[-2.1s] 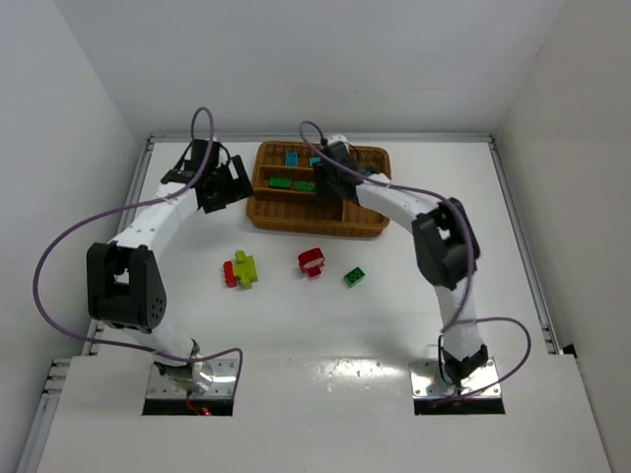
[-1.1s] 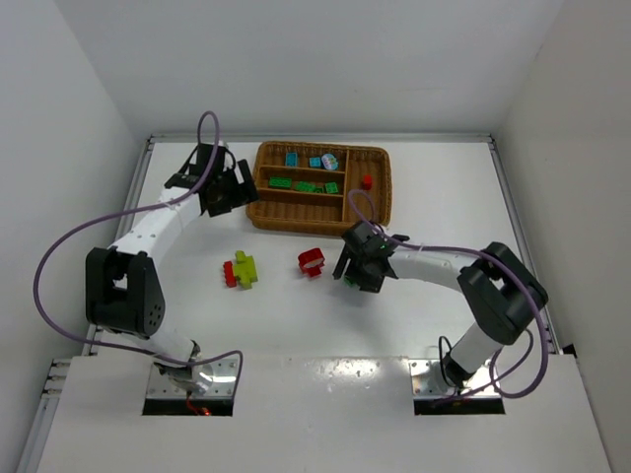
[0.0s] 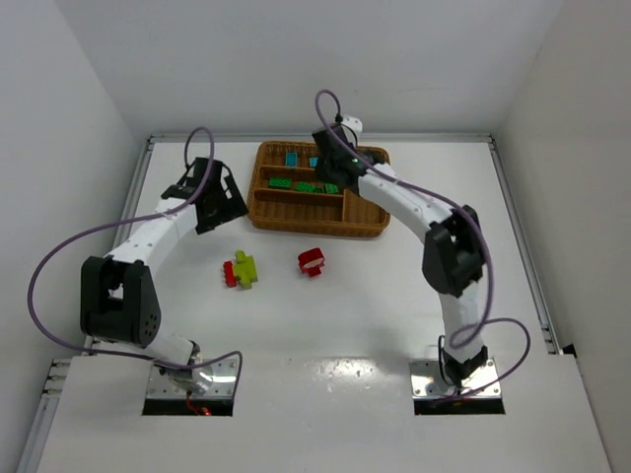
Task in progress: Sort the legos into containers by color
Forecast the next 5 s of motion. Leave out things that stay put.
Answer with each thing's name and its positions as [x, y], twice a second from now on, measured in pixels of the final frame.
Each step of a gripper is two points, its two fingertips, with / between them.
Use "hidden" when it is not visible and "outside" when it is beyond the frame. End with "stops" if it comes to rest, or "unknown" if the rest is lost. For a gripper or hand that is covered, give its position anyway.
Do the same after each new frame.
rounded red lego with white face: [311, 259] [311, 259] [311, 259] [311, 259] [310, 256] [315, 251] [333, 247] [335, 246] [334, 247] [337, 240] [350, 218]
red lego brick: [313, 268] [313, 268] [313, 268] [313, 268] [310, 265] [313, 260] [323, 256] [323, 256] [322, 257] [320, 256] [317, 249]
small red lego brick: [314, 273] [314, 273] [314, 273] [314, 273] [309, 268] [308, 263] [318, 259] [317, 260] [316, 261] [315, 260] [312, 253]
robot's left gripper: [214, 226]/[242, 214] [209, 232]/[238, 219] [213, 228]/[242, 217] [215, 231]/[244, 220] [215, 231]/[244, 220] [224, 229]/[252, 220] [288, 234]/[301, 233] [314, 238]/[318, 243] [322, 245]/[321, 250] [321, 250]/[320, 253] [316, 244]/[316, 247]
robot's right gripper: [322, 171]/[331, 174] [318, 179]/[339, 183] [310, 247]/[334, 237] [319, 273]/[335, 252] [305, 256]/[317, 239] [309, 249]/[316, 242] [332, 240]/[338, 238] [330, 244]/[333, 242] [330, 243]/[333, 241] [328, 243]/[332, 242] [350, 210]/[356, 210]

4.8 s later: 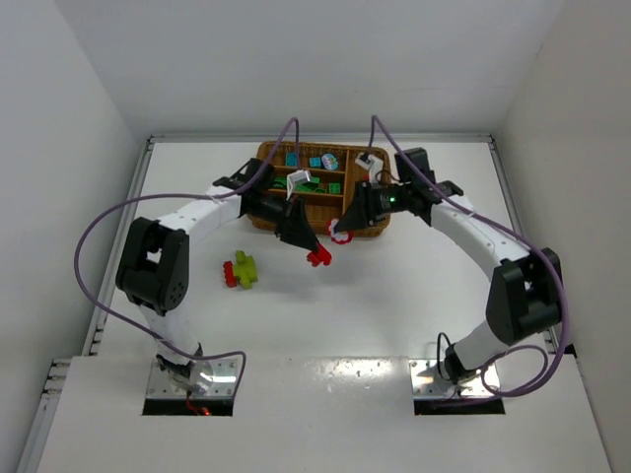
rounded red lego with white face: [340, 232] [362, 201] [369, 196] hidden hidden hidden hidden hidden hidden [366, 195] [367, 193]
red lego brick: [319, 255] [311, 236] [302, 206] [300, 201] [299, 200] [300, 199] [303, 197] [312, 193] [338, 189] [358, 201] [369, 214]
small red lego brick: [314, 259] [308, 239] [300, 211] [303, 205] [303, 203] [305, 203] [319, 203] [348, 206] [360, 213] [358, 216] [354, 217]
robot's left gripper: [319, 245]/[319, 248] [307, 226]/[311, 226] [291, 200]/[301, 198] [294, 195]/[304, 193] [293, 194]/[304, 191] [293, 193]/[303, 190] [297, 193]/[308, 190] [301, 189]/[311, 187] [328, 185]/[339, 183] [351, 189]/[378, 187] [290, 192]/[323, 191]
robot's right gripper: [336, 228]/[340, 227] [362, 191]/[371, 192] [361, 181]/[383, 186] [321, 196]/[342, 196] [300, 210]/[317, 210] [298, 203]/[308, 204] [311, 205]/[320, 206] [360, 199]/[370, 202] [359, 197]/[385, 203] [420, 194]/[447, 207] [396, 208]/[422, 216]

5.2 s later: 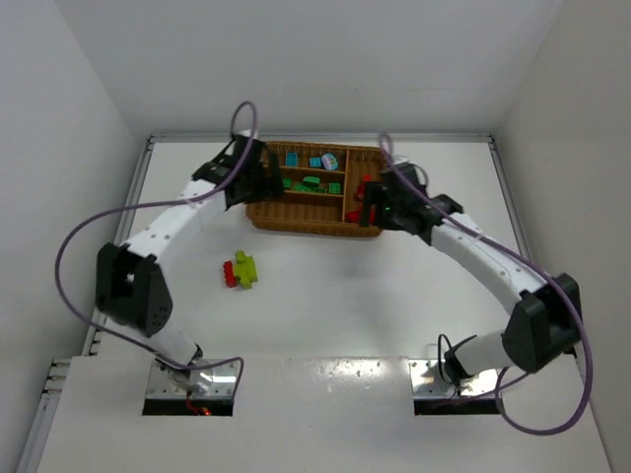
long red lego brick: [229, 274] [229, 274] [228, 273] [239, 284] [279, 290] [280, 289] [288, 281] [294, 275] [292, 278] [291, 278] [297, 279]
large lime lego piece: [246, 269] [245, 269] [244, 270] [249, 272] [282, 274] stops
small lime lego brick: [246, 284] [245, 284] [244, 284] [258, 281] [294, 281] [295, 281] hidden hidden hidden hidden hidden
small lime lego brick: [241, 256] [241, 256] hidden [238, 267] [269, 273] [269, 273] [272, 276] stops
small lime lego brick: [238, 271] [238, 271] [237, 272] [245, 276] [280, 281] [280, 281] hidden hidden hidden hidden hidden
robot's left gripper: [246, 199]/[281, 193] [180, 264]/[206, 244] [179, 271]/[199, 246] [188, 266]/[209, 244] [220, 264]/[244, 251] [244, 264]/[271, 258] [246, 265]/[273, 260] [245, 260]/[272, 256] [240, 258]/[267, 252] [242, 261]/[268, 255] [252, 275]/[276, 269]
robot's right gripper: [359, 219]/[386, 221] [251, 261]/[274, 250] [240, 273]/[262, 263] [254, 272]/[274, 266] [293, 273]/[315, 266] [291, 280]/[313, 273] [300, 254]/[322, 247] [290, 286]/[315, 268] [289, 291]/[307, 266] [283, 288]/[300, 269] [287, 287]/[302, 271]

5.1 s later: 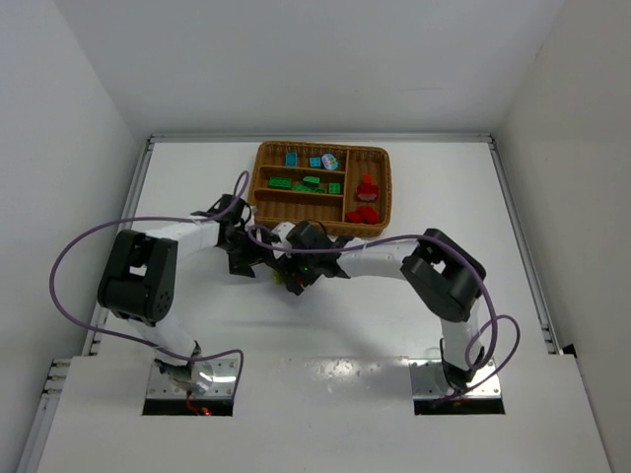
long red lego brick: [299, 280] [314, 287] hidden [357, 182] hidden [357, 182] stops
robot's left gripper: [254, 275]/[277, 268] [255, 271]/[276, 262] [240, 243]/[267, 235] [233, 239]/[262, 230] [220, 256]/[250, 246] [218, 258]/[246, 246] [228, 262]/[254, 251] [250, 273]/[276, 267] [256, 268]/[280, 262] [265, 264]/[277, 261] [268, 259]/[272, 257]
robot's right gripper: [290, 288]/[305, 272] [307, 294]/[322, 278] [347, 208]/[370, 205] [348, 169]/[375, 171] [323, 220]/[340, 217] [290, 268]/[310, 259] [293, 258]/[306, 253] [292, 254]/[301, 250] [292, 254]/[301, 251] [292, 255]/[301, 251] [299, 258]/[308, 255]

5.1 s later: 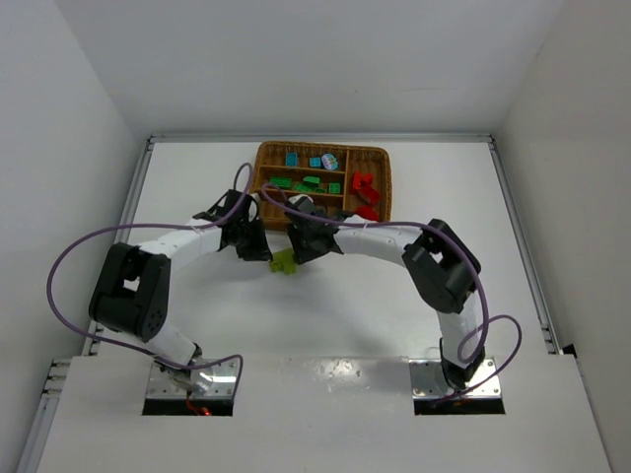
large lime lego piece: [285, 260] [284, 260] [284, 260] [284, 260] [284, 260] [285, 261] [284, 262] [285, 261] [296, 246] [300, 245] [301, 243]
small lime lego brick: hidden [313, 266] [326, 235] [314, 199] [310, 214] stops
small lime lego brick: [274, 266] [274, 267] [274, 267] [274, 267] [274, 267] [274, 267] [272, 267] [273, 265] [278, 257] [275, 246] [282, 197]
small lime lego brick: [289, 269] [289, 269] [289, 269] [289, 269] [289, 269] [289, 269] [285, 271] [286, 270] hidden [295, 253] [295, 253]
robot's left gripper: [267, 259]/[272, 257] [265, 256]/[269, 255] [241, 228]/[250, 225] [225, 230]/[248, 223] [241, 260]/[269, 255] [261, 269]/[284, 261] [267, 268]/[279, 263] [268, 266]/[280, 262] [273, 258]/[283, 254] [268, 247]/[279, 243] [276, 200]/[287, 196]
robot's right gripper: [299, 258]/[308, 255] [307, 265]/[316, 261] [334, 230]/[343, 227] [312, 198]/[322, 197] [320, 220]/[338, 217] [304, 259]/[324, 252] [293, 269]/[313, 264] [286, 260]/[305, 261] [288, 259]/[303, 261] [306, 251]/[320, 252] [337, 241]/[358, 243]

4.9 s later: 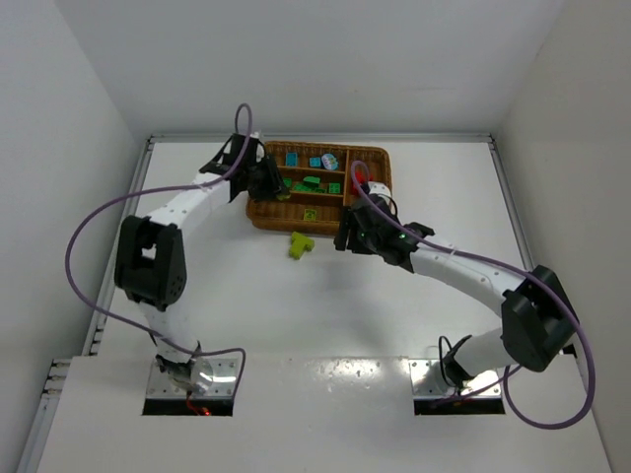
large lime lego piece: [301, 243] [301, 243] [301, 243] [303, 243] [314, 238] [321, 243] [321, 243] [326, 228] [336, 218] [340, 222] [337, 226]
small lime lego brick: [283, 195] [277, 211] hidden hidden hidden hidden hidden hidden [275, 213] [275, 213] hidden
small lime lego brick: [295, 253] [295, 253] [295, 253] hidden [310, 246] [314, 252] [314, 251] [296, 249] hidden [298, 213] hidden
robot's left gripper: [277, 196]/[288, 192] [266, 209]/[293, 205] [277, 242]/[306, 248] [291, 253]/[302, 256] [296, 251]/[306, 255] [307, 253]/[315, 258] [303, 254]/[311, 259] [292, 250]/[300, 254] [278, 210]/[289, 209] [280, 212]/[305, 213] [315, 228]/[333, 239]
robot's right gripper: [336, 240]/[356, 242] [337, 243]/[358, 245] [337, 244]/[358, 246] [337, 244]/[358, 245] [335, 239]/[356, 243] [316, 241]/[331, 247] [319, 242]/[325, 246] [327, 223]/[334, 227] [335, 216]/[343, 219] [339, 221]/[347, 223] [336, 227]/[344, 230]

